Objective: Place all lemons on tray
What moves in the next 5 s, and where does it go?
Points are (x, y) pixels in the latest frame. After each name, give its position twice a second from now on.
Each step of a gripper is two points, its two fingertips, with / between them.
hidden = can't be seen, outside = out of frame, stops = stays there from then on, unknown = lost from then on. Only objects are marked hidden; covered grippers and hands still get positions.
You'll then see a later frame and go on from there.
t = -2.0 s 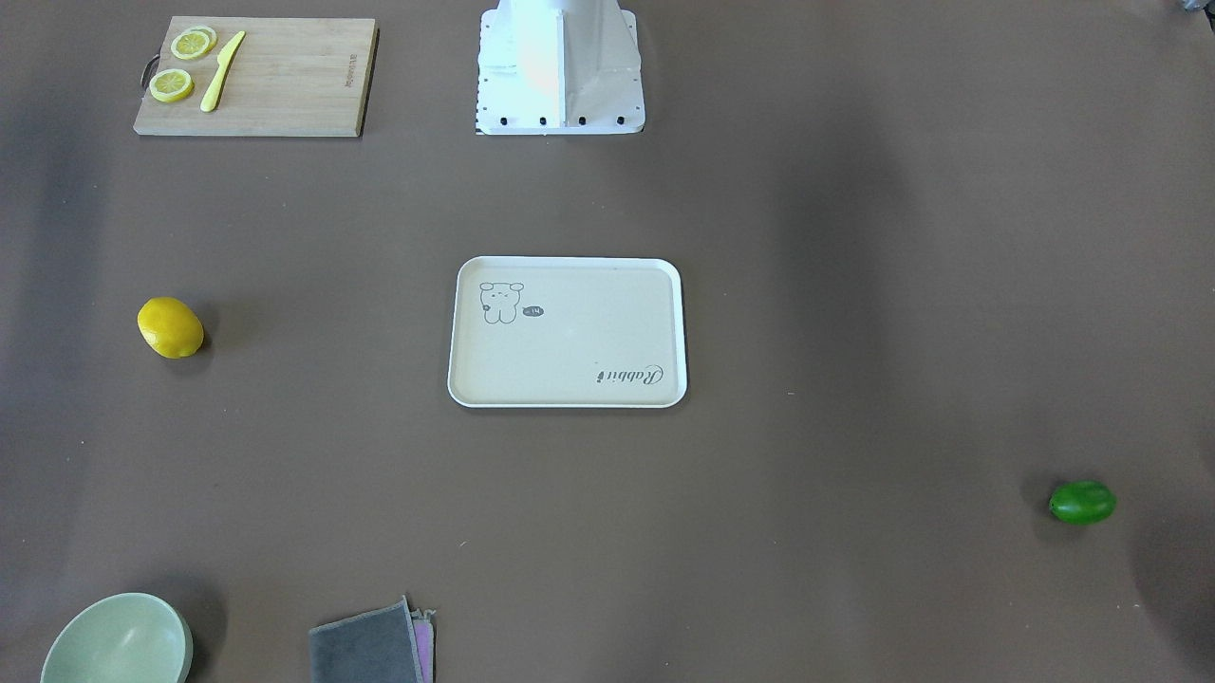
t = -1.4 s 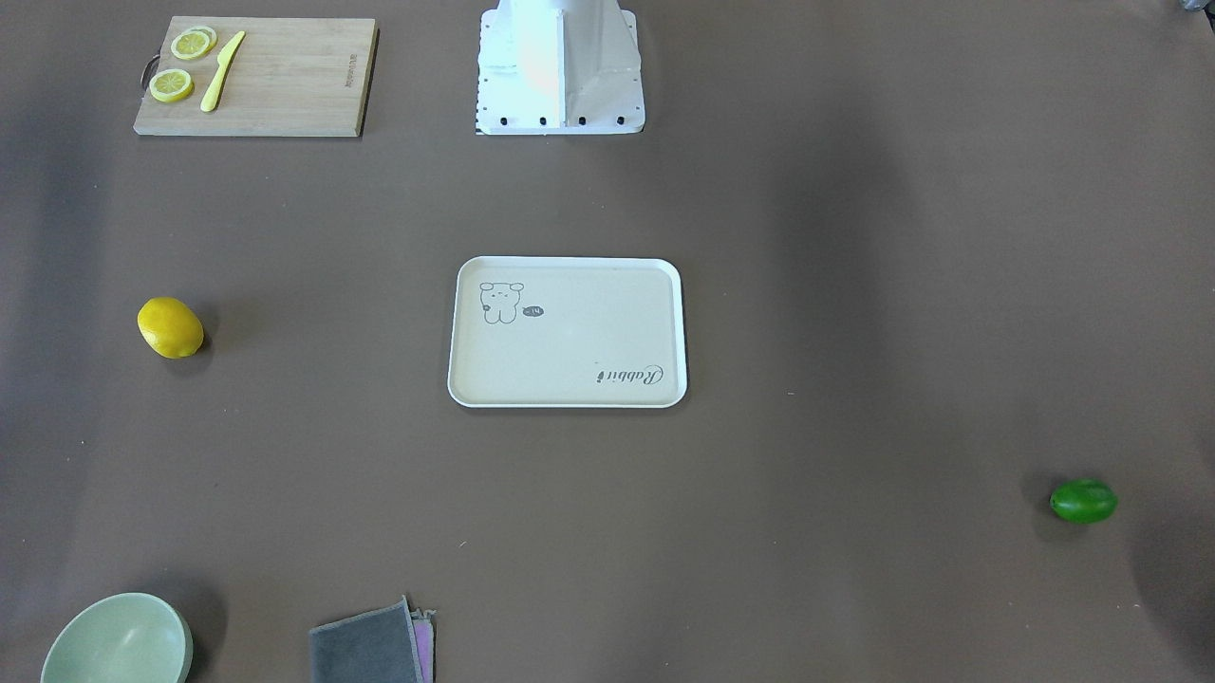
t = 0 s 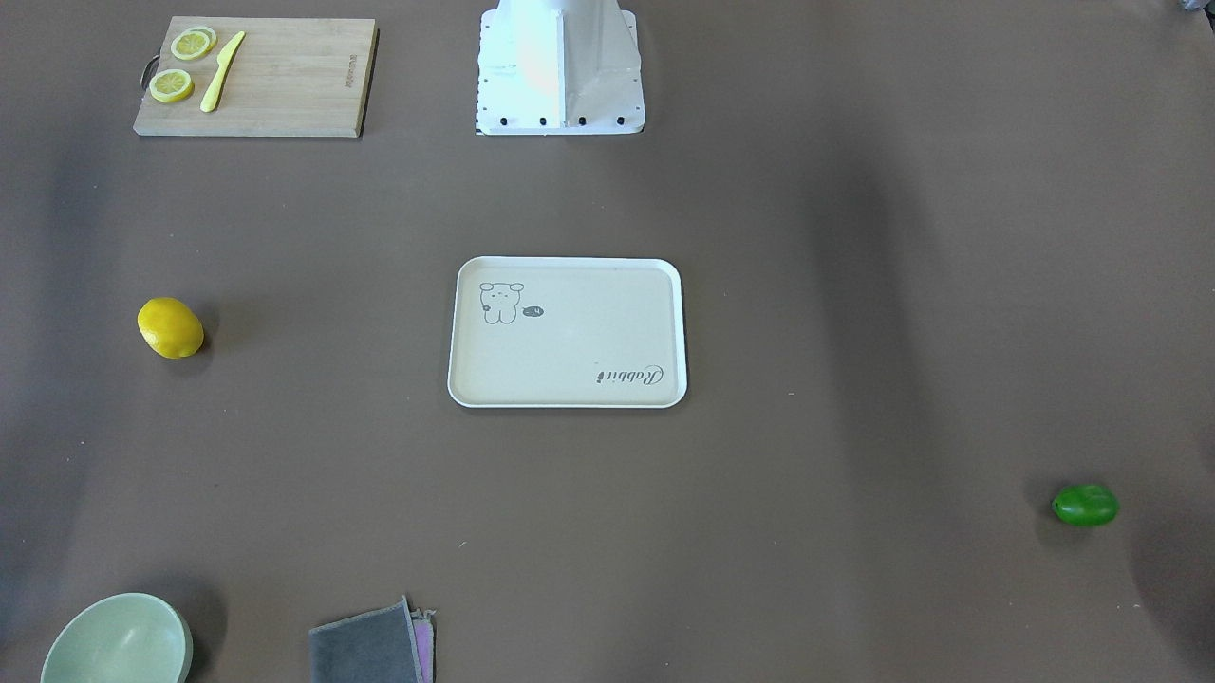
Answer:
green lime: (1086, 505) (1086, 505) (1086, 505) (1086, 505) (1086, 505) (1086, 505) (1086, 505) (1085, 505) (1065, 501) (967, 468) (868, 436)
robot's left gripper: outside outside outside/(1152, 385) (1154, 486)/(1078, 447) (1164, 533)/(1087, 492) (1151, 536)/(1076, 492) (1130, 526)/(1059, 482) (1122, 521)/(1053, 480) (1106, 521)/(1057, 492) (1084, 513)/(1033, 486) (971, 474)/(922, 455)
robot's right gripper: outside outside (100, 324)/(11, 343) (121, 324)/(33, 344) stops

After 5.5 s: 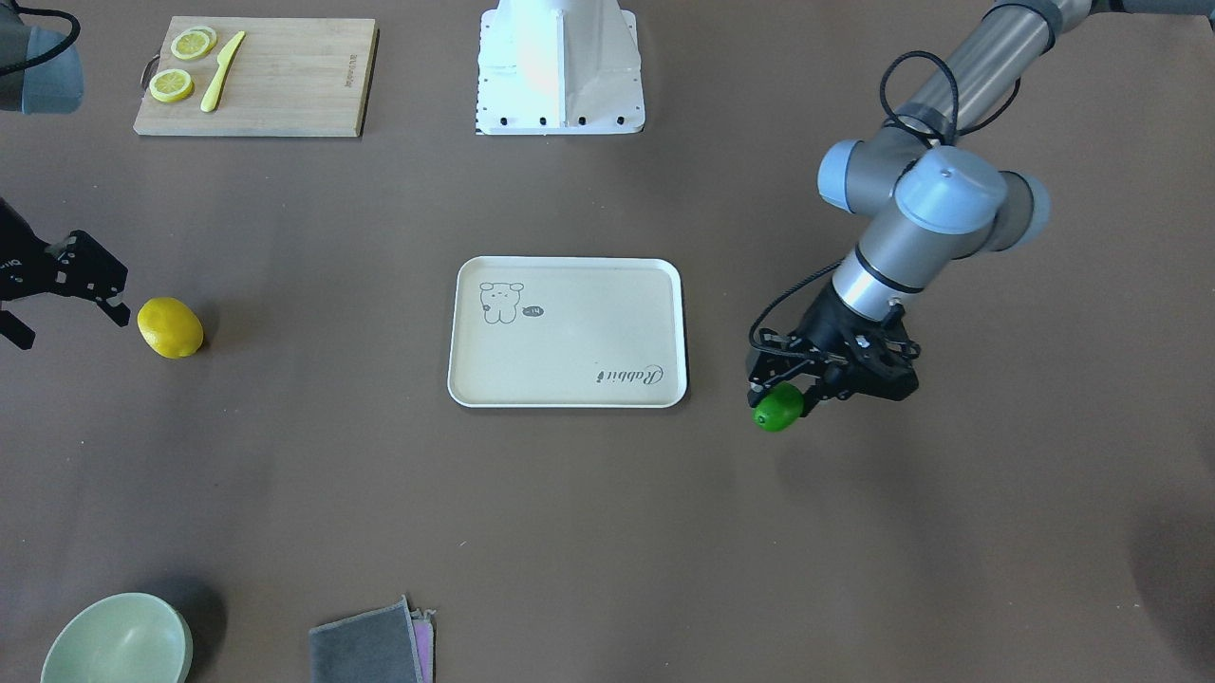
green lime: (778, 406) (696, 389) (614, 372) (594, 370) stops
yellow lemon: (171, 326) (171, 326) (171, 326) (171, 326) (171, 326) (171, 326) (171, 326) (171, 327) (169, 329) (189, 327) (222, 322)
robot's left gripper: (803, 413)/(759, 403) (681, 376)/(638, 370) (634, 354)/(591, 347) (636, 342)/(573, 326) (755, 350)/(688, 325) (828, 366)/(760, 340) stops
robot's right gripper: (123, 322)/(34, 342) (122, 322)/(33, 342) (121, 323)/(33, 343) (122, 323)/(33, 343) (111, 311)/(23, 330) (179, 282)/(99, 305) (207, 289)/(131, 314) (203, 313)/(128, 337) (208, 332)/(134, 355) (193, 339)/(140, 354) (216, 325)/(163, 341)

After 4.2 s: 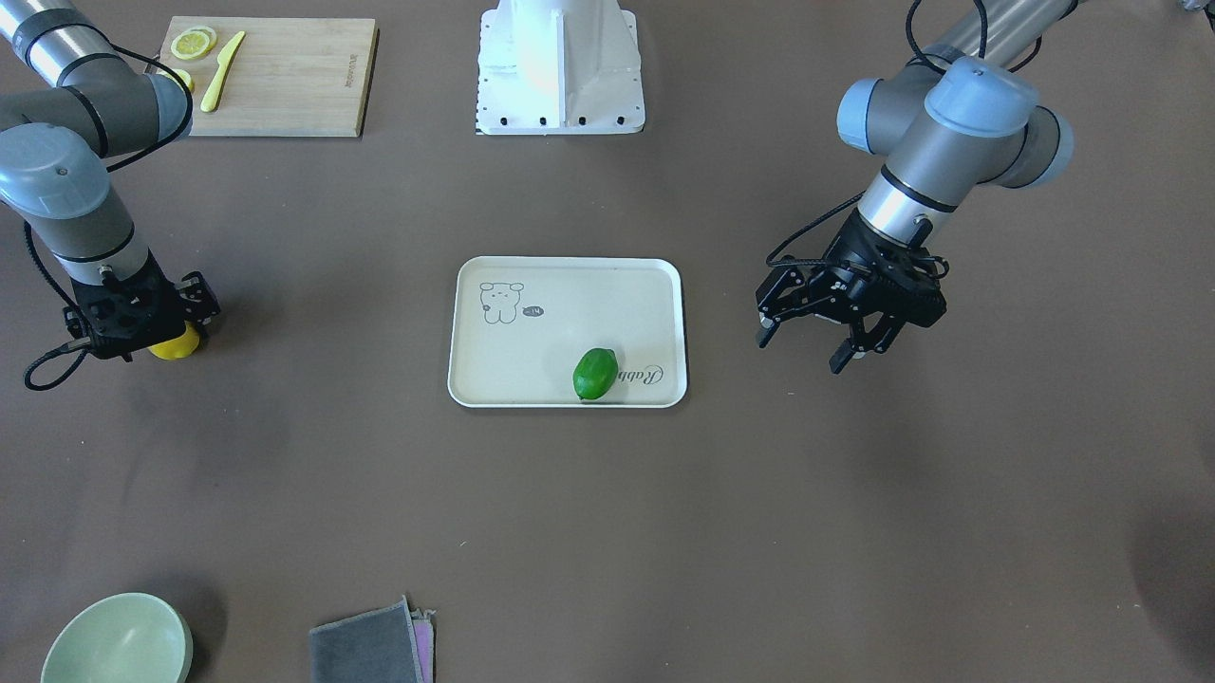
yellow lemon: (169, 330) (202, 325) (235, 320) (326, 307) (436, 292) (518, 285) (516, 300) (515, 316) stops
robot's left gripper: (829, 368)/(762, 344) (828, 367)/(761, 343) (826, 366)/(759, 342) (826, 366)/(759, 342) (826, 367)/(760, 343) (827, 368)/(761, 345) (827, 369)/(760, 345) (827, 368)/(761, 344) (899, 378)/(830, 349) (1094, 364)/(1019, 331) outside/(1213, 294)
robot's right gripper: (203, 334)/(131, 356) (196, 337)/(144, 352) (251, 326)/(196, 339) (416, 311)/(364, 314) (534, 299)/(485, 297) (546, 305)/(498, 303) (539, 318)/(485, 316) (534, 328)/(460, 330) (378, 368)/(287, 382) (21, 310)/outside outside

